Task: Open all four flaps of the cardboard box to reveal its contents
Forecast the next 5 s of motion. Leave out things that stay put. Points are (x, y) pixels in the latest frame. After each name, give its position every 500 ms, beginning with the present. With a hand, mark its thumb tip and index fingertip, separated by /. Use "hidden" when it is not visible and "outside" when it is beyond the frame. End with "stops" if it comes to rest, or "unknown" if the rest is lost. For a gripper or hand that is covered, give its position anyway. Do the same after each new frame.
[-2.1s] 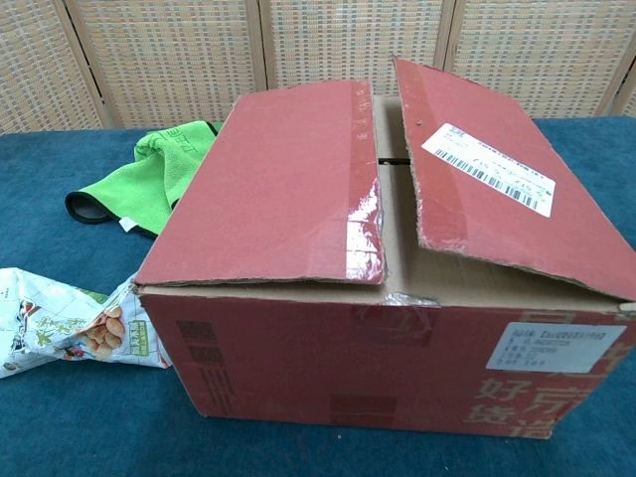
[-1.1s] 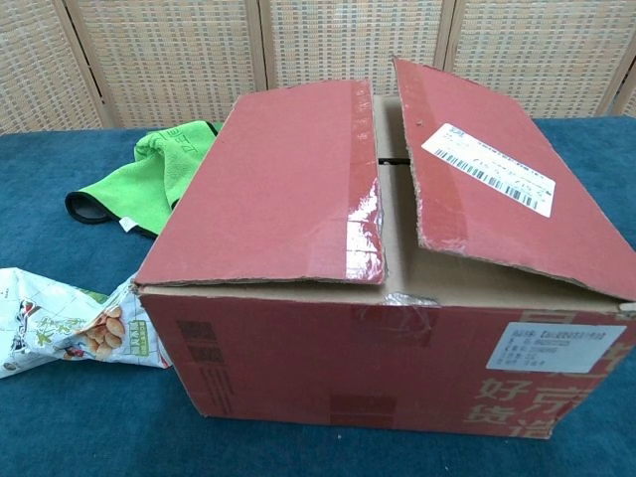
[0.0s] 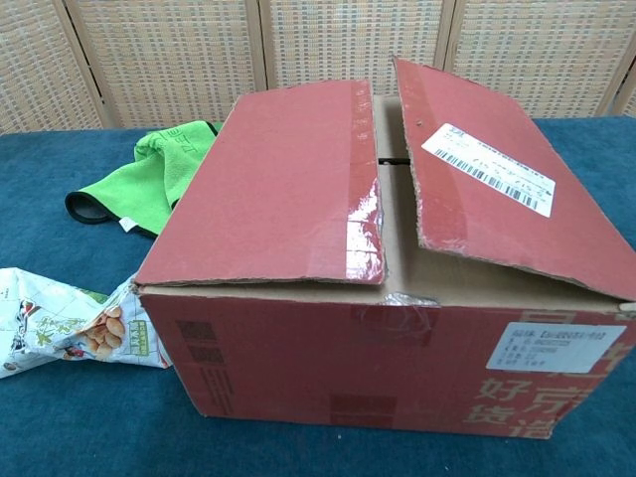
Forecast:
right robot hand: outside (542, 0)/(424, 10) (475, 31)/(385, 93) (458, 62)/(383, 129) (461, 74)/(395, 140) (464, 63)/(414, 138) (490, 26)/(440, 96) (530, 0)/(474, 49) (591, 0)/(531, 13) outside outside

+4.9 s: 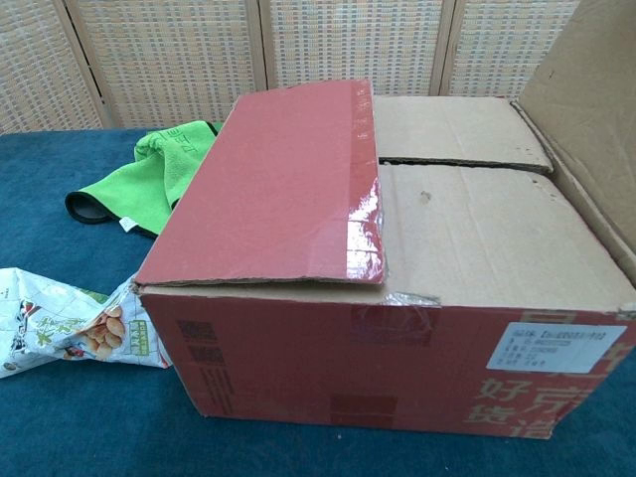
left robot hand: outside outside outside (66, 115)/(166, 2) (161, 106)/(246, 34) (304, 115)/(365, 82) (379, 156)/(422, 137) (389, 189)/(424, 174) (369, 179)/(399, 165) (354, 141)/(385, 129) (318, 81)/(353, 73)

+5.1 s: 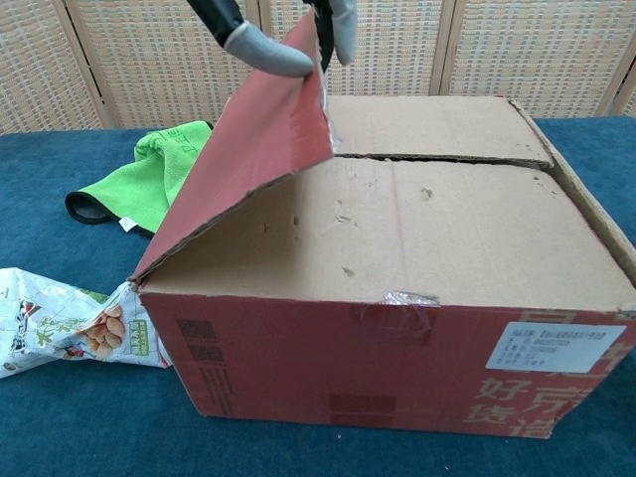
left robot hand: (310, 68)/(346, 62) (211, 0)/(248, 0) outside outside (84, 61)/(134, 0) (136, 88)/(190, 18) (222, 133)/(283, 47) (246, 160)/(304, 75) (257, 168)/(308, 84) (263, 155)/(309, 67) (264, 94)/(307, 32)

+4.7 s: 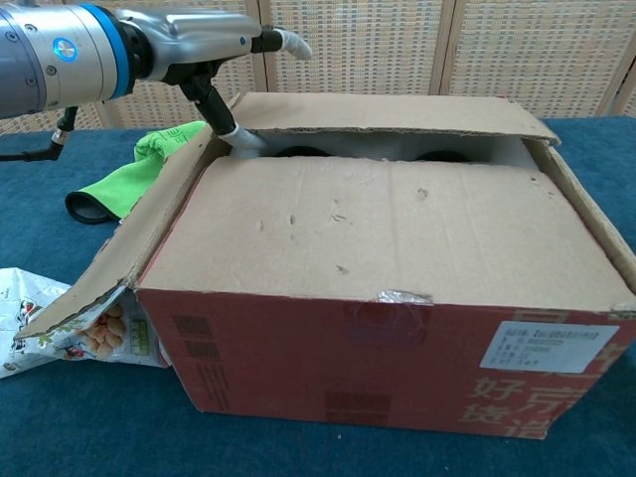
left robot hand: (265, 147)/(310, 56) (264, 58)/(305, 16) (276, 16)/(312, 0) (289, 17)/(321, 0) outside (262, 34)/(264, 20) (265, 54)/(253, 71) (258, 114)/(243, 129) (262, 149)/(245, 157) (263, 130)/(246, 146) (250, 83)/(241, 115)

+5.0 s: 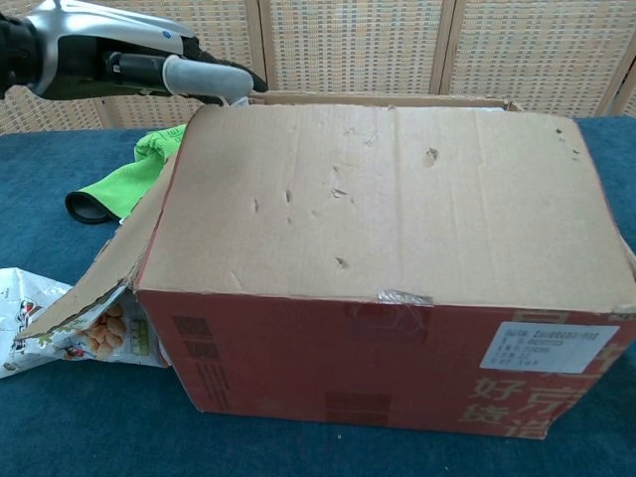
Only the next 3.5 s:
left robot hand: (250, 83)/(241, 115) (217, 34)/(212, 79) (168, 8)/(172, 68) (82, 72)/(102, 113) (16, 135)/(52, 162) (0, 115)/(77, 145) outside outside

